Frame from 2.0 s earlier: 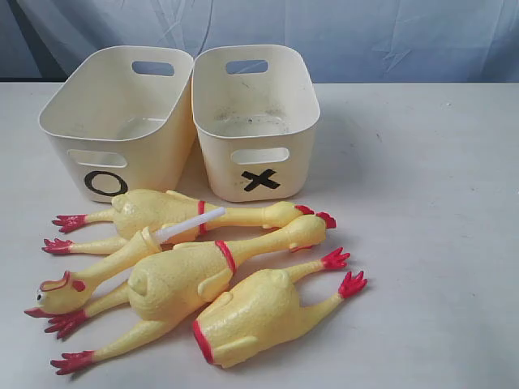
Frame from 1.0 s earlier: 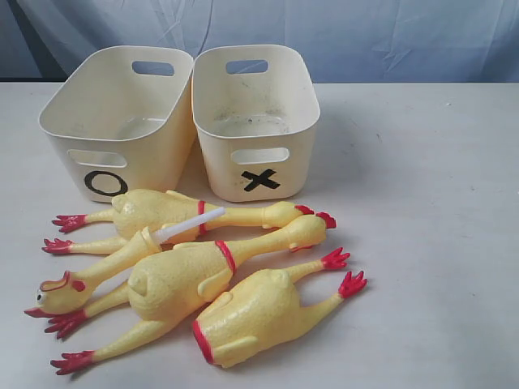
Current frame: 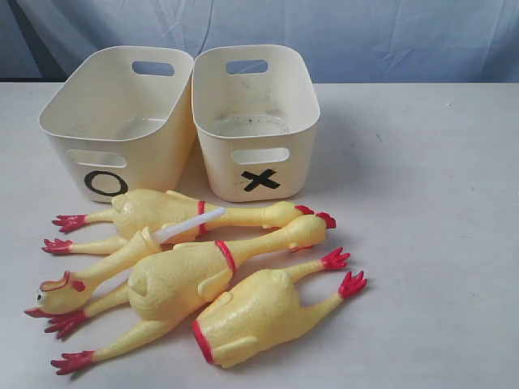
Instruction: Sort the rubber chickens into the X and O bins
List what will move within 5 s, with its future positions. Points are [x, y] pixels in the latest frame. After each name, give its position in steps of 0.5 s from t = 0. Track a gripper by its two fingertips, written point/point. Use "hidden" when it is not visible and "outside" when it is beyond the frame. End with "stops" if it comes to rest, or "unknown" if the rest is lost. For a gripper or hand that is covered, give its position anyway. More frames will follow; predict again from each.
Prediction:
rubber chicken head with white tube: [112, 264] [112, 264] [112, 264] [112, 264] hidden hidden [111, 263] [118, 234] [138, 150] [216, 59] [240, 44]
robot's right gripper: outside outside [450, 20]/[450, 20] [400, 105]/[400, 105] [42, 272]/[40, 238] [41, 345]/[32, 279] [28, 364]/[17, 301] [46, 319]/[44, 311] [31, 222]/[29, 213] [194, 27]/[200, 23] outside

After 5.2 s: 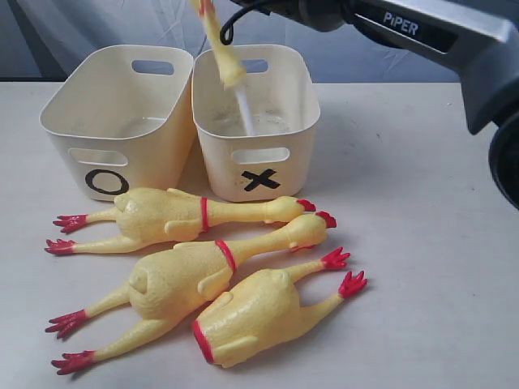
rubber chicken head with white tube: [225, 60] [238, 78] [250, 96] [255, 104] [255, 104] [255, 104] [255, 104] [257, 104] [266, 104] stops
headless rubber chicken body: [268, 312] [268, 312] [268, 312] [276, 332] [290, 366] [69, 196] [191, 10] [232, 60] [231, 105] stops
robot's right gripper: outside [199, 125]/[244, 62] [263, 338]/[269, 248] [256, 349]/[260, 261] outside/[274, 367] outside outside [174, 53]/[218, 49] [175, 174]/[196, 135] [141, 315]/[143, 255] [155, 341]/[153, 301]

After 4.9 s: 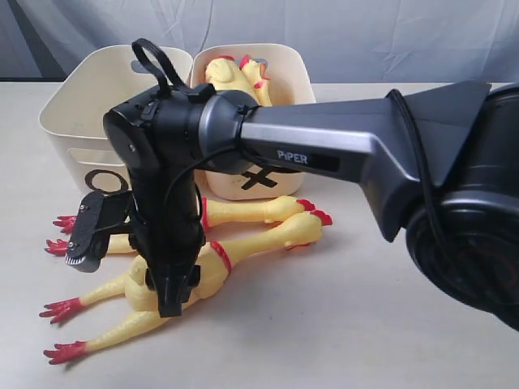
whole rubber chicken: [182, 278] [165, 225] [141, 140] [120, 61] [111, 65] [109, 70] [109, 70] [109, 70] [109, 70] [105, 70] [110, 71]
whole rubber chicken: [174, 218] [174, 218] [174, 218] [174, 218] [174, 218] [174, 218] [156, 174] [132, 119] [104, 62] [55, 2] [69, 58]
robot's right gripper: [153, 339]/[152, 298] [86, 352]/[94, 313] outside outside outside [105, 236]/[123, 180] [103, 260]/[120, 210] [98, 311]/[115, 279] outside outside outside/[19, 36]

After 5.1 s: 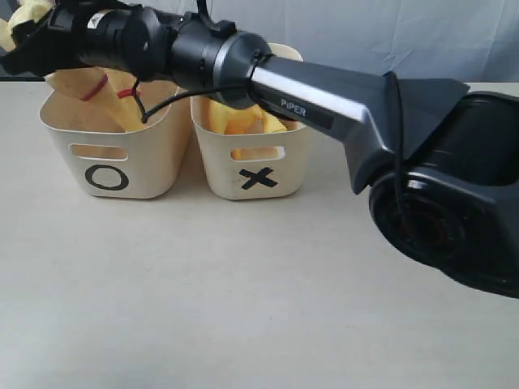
whole rubber chicken: [71, 69] [48, 78] [53, 76] stops
robot's right gripper: outside/[27, 27] [31, 73]/[50, 54] [255, 214]/[255, 213] [282, 229]/[282, 229] [284, 222]/[284, 221] outside outside outside outside outside outside

